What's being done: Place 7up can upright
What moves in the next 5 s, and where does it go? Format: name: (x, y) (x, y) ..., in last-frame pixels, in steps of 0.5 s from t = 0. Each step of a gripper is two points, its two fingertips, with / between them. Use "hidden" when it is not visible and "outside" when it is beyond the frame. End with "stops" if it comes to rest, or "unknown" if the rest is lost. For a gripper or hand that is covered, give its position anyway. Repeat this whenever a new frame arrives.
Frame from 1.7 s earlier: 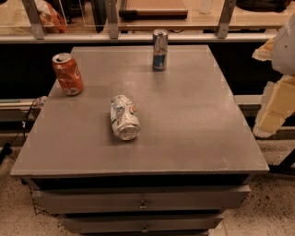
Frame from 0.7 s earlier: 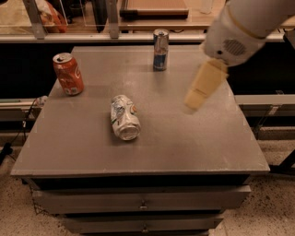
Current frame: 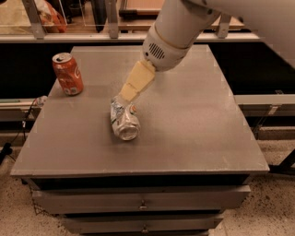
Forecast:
white and green 7up can: (125, 118) (125, 118) (125, 118) (125, 118) (125, 118) (125, 118) (126, 119) (135, 107) (148, 97) (156, 91) (154, 85)
robot gripper with yellow fingers: (119, 102)/(159, 60) (108, 108)/(162, 76) (98, 113)/(158, 85) (87, 118)/(151, 90) (84, 120)/(147, 98) (91, 120)/(143, 107) (109, 116)/(139, 113) (119, 101)/(149, 101) (133, 88)/(160, 91) (143, 78)/(167, 85) (142, 68)/(164, 77)

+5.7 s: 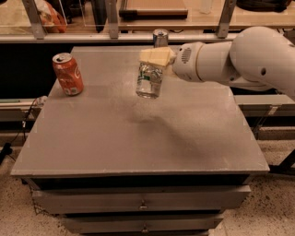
white and green 7up can: (151, 76) (165, 80) (180, 83) (180, 83) (180, 83) (180, 83) (180, 83) (180, 82) (182, 83) (167, 76) (155, 66)
robot gripper with yellow fingers: (140, 56)/(159, 67) (159, 63)/(174, 72) (177, 71)/(190, 77) (177, 71)/(190, 77) (177, 71)/(190, 77) (177, 71)/(190, 77) (177, 71)/(190, 77) (177, 70)/(190, 77) (175, 72)/(194, 71) (161, 59)/(178, 53) (154, 35)/(161, 29)

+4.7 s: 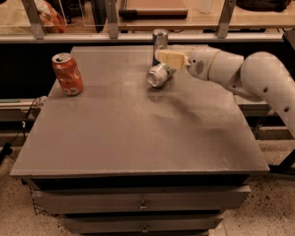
white and green 7up can: (162, 73) (156, 66) stops
robot gripper with yellow fingers: (156, 55)/(173, 47) (156, 34)/(164, 28) (163, 30)/(171, 24) (173, 36)/(181, 29) (174, 52)/(188, 35) (171, 69)/(190, 41) (165, 80)/(183, 47) (160, 82)/(177, 50) (158, 83)/(172, 53) (157, 82)/(169, 55) (159, 78)/(168, 57)

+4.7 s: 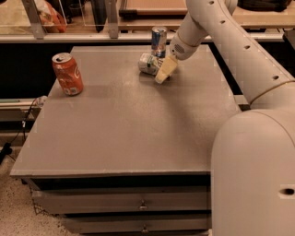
white and green 7up can: (156, 65) (156, 63) (162, 58) (174, 52) (192, 48) (209, 45) (222, 44) (229, 45) (231, 56) (236, 71) (240, 85)
robot gripper with yellow fingers: (158, 82)/(168, 56) (160, 76)/(167, 58) (168, 69)/(172, 52) (182, 63)/(184, 43) (203, 60)/(202, 37) (224, 57)/(220, 31) (237, 55)/(232, 28) (244, 55)/(238, 28) (242, 59)/(241, 41) (239, 63)/(247, 59) (236, 67)/(253, 77)

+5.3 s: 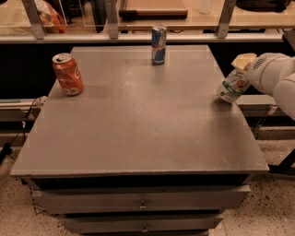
white and green 7up can: (236, 82) (229, 75) (220, 77) (213, 79) (207, 79) (206, 80) (206, 80) stops
robot gripper with yellow fingers: (233, 64)/(249, 73) (224, 58)/(241, 66) (215, 61)/(232, 67) (204, 65)/(223, 68) (197, 67)/(218, 68) (196, 67)/(218, 68) (195, 67)/(217, 68) (186, 71)/(219, 66) (173, 72)/(221, 61) (191, 45)/(234, 38) (212, 19)/(249, 15)

